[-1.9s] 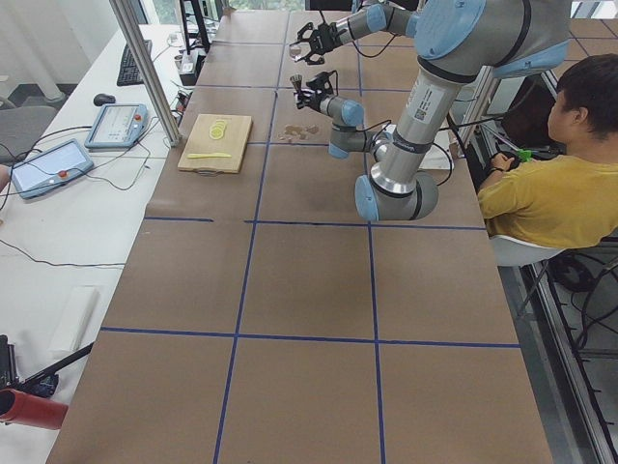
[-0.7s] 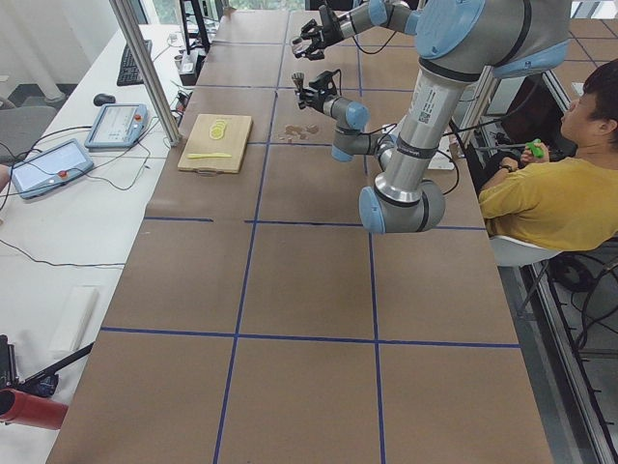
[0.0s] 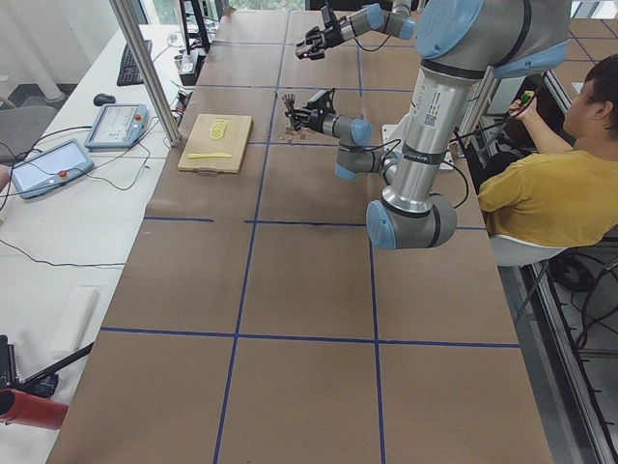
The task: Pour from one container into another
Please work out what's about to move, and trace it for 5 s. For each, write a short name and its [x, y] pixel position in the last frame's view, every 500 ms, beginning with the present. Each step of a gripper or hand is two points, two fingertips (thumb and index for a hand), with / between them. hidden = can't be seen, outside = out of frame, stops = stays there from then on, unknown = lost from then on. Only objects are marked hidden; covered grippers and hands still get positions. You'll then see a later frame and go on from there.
steel jigger: [289, 105] [286, 144] [283, 186] [281, 214] [279, 226] [282, 228] [284, 230] [288, 231] stops
small clear glass cup: [300, 49] [301, 52] [301, 57] [301, 58] [300, 57] [300, 57] [300, 56] [300, 56] [301, 57] [302, 60] [302, 62]
human hand on the right: [522, 102]/[530, 96] [522, 104]/[530, 96] [521, 104]/[529, 96] [520, 105]/[527, 96] [518, 108]/[526, 99] [517, 117]/[524, 108] [515, 127]/[522, 118] [519, 143]/[529, 136] [523, 158]/[537, 154] stops
robot's left gripper: [287, 113]/[290, 111] [284, 151]/[286, 147] [283, 195]/[285, 191] [280, 224]/[281, 219] [278, 233]/[280, 228] [281, 237]/[282, 231] [283, 237]/[284, 232] [285, 238]/[287, 229] [290, 248]/[295, 226] [301, 260]/[307, 237] [312, 263]/[318, 239]
robot's right gripper: [297, 58]/[296, 49] [300, 60]/[299, 52] [299, 65]/[299, 58] [298, 66]/[298, 58] [298, 65]/[297, 57] [297, 64]/[297, 57] [297, 64]/[297, 57] [297, 64]/[297, 56] [297, 63]/[297, 56] [299, 67]/[298, 60] [300, 70]/[299, 63]

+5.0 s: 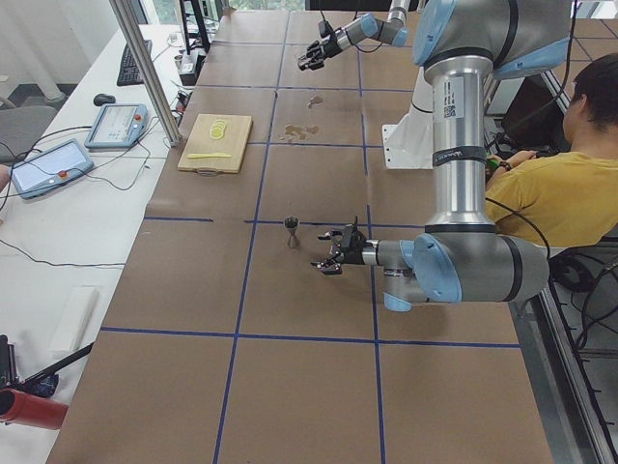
small clear glass cup: [302, 62] [304, 70] [305, 78] [307, 83] [310, 85] [312, 86] stops
human hand on the left: [500, 160]/[491, 157] [527, 143]/[521, 137] [552, 128]/[550, 119] [552, 128]/[551, 120] [550, 129]/[547, 120] [546, 130]/[542, 119] [544, 131]/[539, 120] [544, 133]/[540, 121] [540, 140]/[536, 129] outside outside
robot's left gripper: [311, 263]/[318, 239] [315, 272]/[323, 246] [318, 270]/[327, 244] [318, 269]/[328, 243] [318, 268]/[327, 242] [317, 266]/[327, 241] [317, 265]/[327, 240] [317, 265]/[327, 239] [317, 264]/[327, 239] [314, 266]/[324, 241] [300, 271]/[313, 246]
robot's right gripper: [300, 70]/[299, 63] [301, 75]/[301, 68] [301, 85]/[301, 79] [303, 90]/[303, 84] [307, 92]/[307, 86] [310, 93]/[310, 87] [311, 94]/[311, 88] [312, 95]/[312, 86] [322, 89]/[321, 79] [329, 76]/[327, 67] [330, 67]/[328, 58]

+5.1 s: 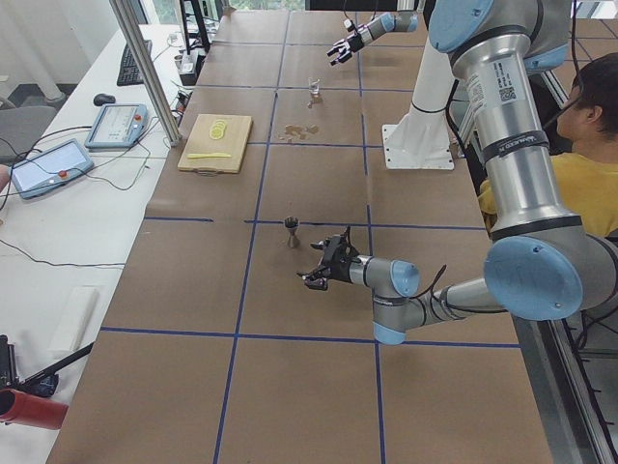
human hand on the left: outside outside outside [490, 151]/[485, 143] [491, 150]/[487, 143] [494, 150]/[489, 142] [509, 159]/[505, 155] [513, 161]/[508, 155] [517, 162]/[511, 154] stops
robot's left gripper: [297, 274]/[310, 248] [275, 279]/[290, 255] [259, 284]/[275, 259] [259, 283]/[273, 256] [260, 286]/[275, 259] [263, 296]/[276, 267] [267, 316]/[282, 286] [267, 365]/[282, 330] [274, 357]/[283, 320] [258, 334]/[264, 299] [257, 335]/[270, 303]
robot's right gripper: [330, 66]/[327, 58] [316, 59]/[314, 50] [296, 48]/[295, 39] [289, 31]/[288, 22] [298, 13]/[296, 6] [307, 15]/[306, 9] [312, 14]/[309, 8] stops

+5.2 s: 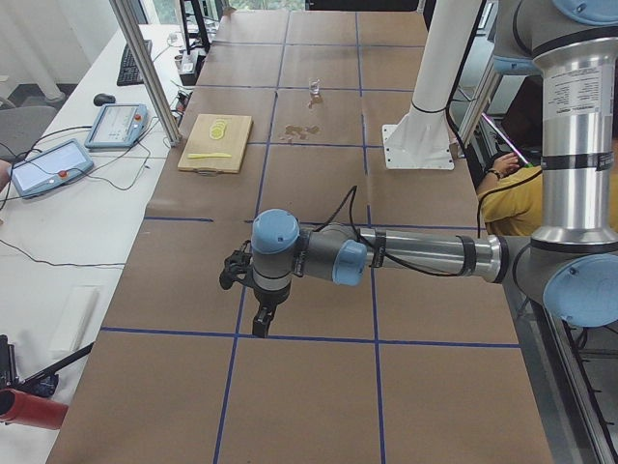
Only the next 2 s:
robot's left gripper: [264, 333]/[278, 302] [307, 331]/[317, 298] [305, 329]/[315, 296] [297, 329]/[306, 296] [302, 327]/[311, 295]

